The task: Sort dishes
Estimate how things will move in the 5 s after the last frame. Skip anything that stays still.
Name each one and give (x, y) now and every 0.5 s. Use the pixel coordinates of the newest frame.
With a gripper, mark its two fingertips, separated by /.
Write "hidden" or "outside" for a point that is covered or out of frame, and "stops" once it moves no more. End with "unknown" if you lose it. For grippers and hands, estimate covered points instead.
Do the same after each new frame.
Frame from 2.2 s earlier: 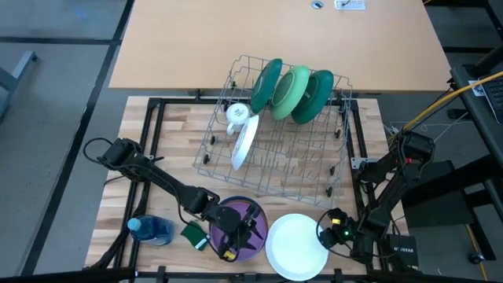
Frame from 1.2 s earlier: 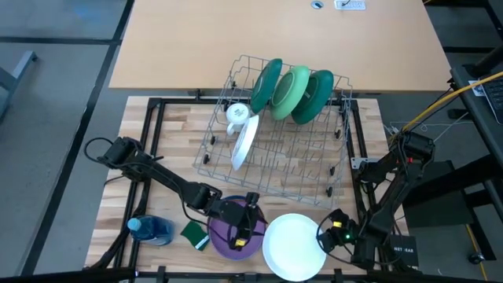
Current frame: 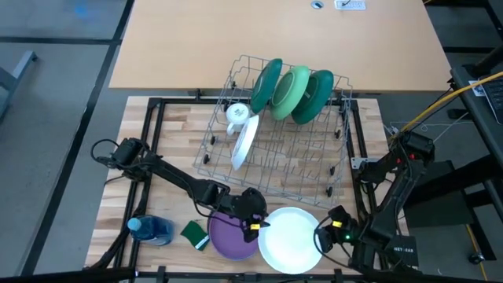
white plate: (291, 240) (287, 240) (282, 238) (280, 240) (279, 244) (254, 256) (201, 259) (224, 231) (268, 195) (292, 165) (290, 131)
robot's left gripper: (269, 217)/(270, 225) (267, 216)/(268, 224) (270, 222)/(270, 229) (267, 226)/(268, 229) (269, 229)/(269, 232) (252, 243)/(250, 245) (202, 252)/(198, 252) (227, 230)/(223, 231) (270, 170)/(267, 173) (283, 148)/(283, 150) (275, 122)/(275, 124)
robot's right gripper: (314, 230)/(314, 230) (311, 231)/(312, 231) (306, 228)/(306, 227) (302, 235)/(305, 231) (306, 243)/(309, 236) (308, 226)/(309, 216) (310, 220)/(311, 208) (316, 198)/(320, 186) (337, 158)/(339, 150) (344, 144)/(345, 140) (335, 134)/(338, 132)

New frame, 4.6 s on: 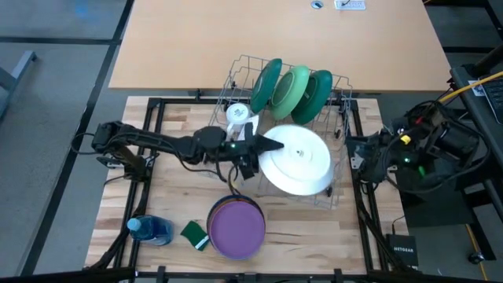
white plate: (296, 160) (289, 124) (283, 112) (283, 117) (284, 119) (281, 116) (274, 102) (273, 103) (275, 107) (276, 112) (279, 117)
robot's left gripper: (283, 144)/(283, 146) (273, 115)/(274, 116) (268, 105)/(268, 106) (270, 110)/(271, 112) (271, 112)/(271, 113) (268, 108)/(269, 110) (259, 95)/(260, 97) (263, 100)/(263, 102) (265, 106)/(265, 107) stops
robot's right gripper: (344, 142)/(346, 139) (334, 131)/(338, 129) (342, 124)/(343, 125) (325, 141)/(325, 142) (315, 151)/(316, 151) (290, 160)/(290, 160) (293, 147)/(293, 147) (316, 132)/(316, 132) (313, 131)/(313, 131) (311, 133)/(310, 133) (314, 127)/(310, 129)

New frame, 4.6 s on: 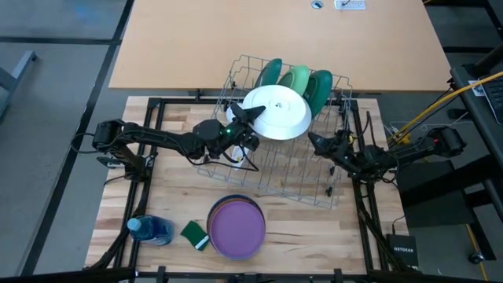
white plate: (277, 112) (280, 118) (282, 123) (285, 128) (286, 129) (283, 129) (282, 130) (283, 129) (284, 127) (284, 125) (286, 122)
robot's left gripper: (265, 106)/(265, 107) (267, 110)/(267, 112) (273, 124)/(273, 126) (274, 126)/(274, 127) (274, 127)/(274, 129) (275, 129)/(275, 131) (276, 133)/(276, 135) (276, 133)/(275, 137) (275, 128)/(274, 131) (273, 124)/(273, 126) (272, 123)/(272, 124)
robot's right gripper: (310, 134)/(308, 134) (314, 127)/(310, 128) (312, 126)/(308, 126) (311, 128)/(308, 128) (310, 131)/(307, 131) (310, 124)/(306, 125) (306, 119)/(302, 121) (306, 119)/(304, 120) (310, 119)/(307, 120) (309, 123)/(307, 124) (313, 120)/(311, 120)

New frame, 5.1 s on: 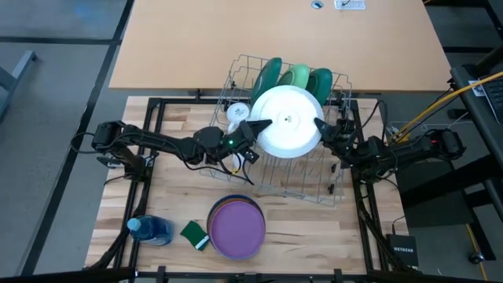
white plate: (287, 122) (289, 118) (290, 114) (291, 111) (292, 112) (293, 116) (292, 119) (292, 118) (292, 117) (298, 113) (304, 109)
robot's left gripper: (271, 120)/(271, 122) (269, 115)/(269, 116) (268, 107)/(267, 109) (268, 102)/(268, 103) (265, 97)/(266, 102) (262, 95)/(264, 102) (262, 94)/(264, 102) (259, 88)/(263, 96) (256, 87)/(260, 95) (253, 83)/(258, 92) (246, 78)/(252, 86)
robot's right gripper: (315, 119)/(313, 119) (319, 116)/(317, 116) (321, 112)/(319, 112) (321, 110)/(319, 110) (322, 111)/(320, 111) (323, 110)/(321, 110) (319, 111)/(317, 111) (317, 112)/(316, 111) (319, 111)/(317, 111) (319, 110)/(318, 109) (327, 107)/(325, 106)

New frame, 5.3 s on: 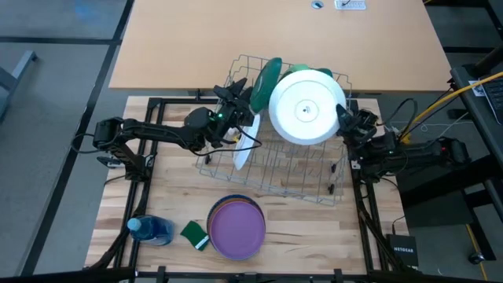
white plate: (307, 107) (336, 94) (361, 86) (363, 91) (358, 98) (354, 102) (350, 105) (346, 107) (346, 107) (342, 101) (339, 103)
robot's right gripper: (338, 104)/(336, 104) (368, 99)/(366, 98) (389, 94)/(388, 93) (392, 91)/(392, 90) (375, 94)/(376, 95) (364, 100)/(365, 100) (361, 101)/(361, 102) (356, 102)/(357, 102) (354, 101)/(355, 101) (349, 94)/(350, 94) (345, 94)/(346, 94)

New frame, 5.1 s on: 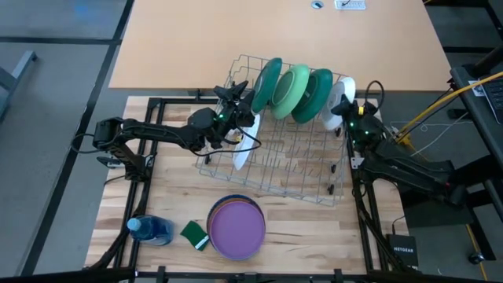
robot's left gripper: (248, 81)/(254, 90) (248, 81)/(254, 90) (248, 82)/(254, 90) (248, 82)/(254, 91) (246, 90)/(254, 99) (241, 122)/(249, 132) (225, 168)/(236, 180) (222, 201)/(229, 216) (224, 208)/(229, 221) (216, 205)/(221, 217) (213, 205)/(219, 215)
robot's right gripper: (345, 94)/(346, 95) (346, 94)/(349, 95) (347, 95)/(355, 97) (356, 99)/(365, 99) (337, 123)/(340, 120) (335, 134)/(336, 131) (335, 123)/(334, 118) (320, 127)/(317, 123) (307, 167)/(303, 161) (300, 208)/(295, 200) (293, 221)/(290, 212)

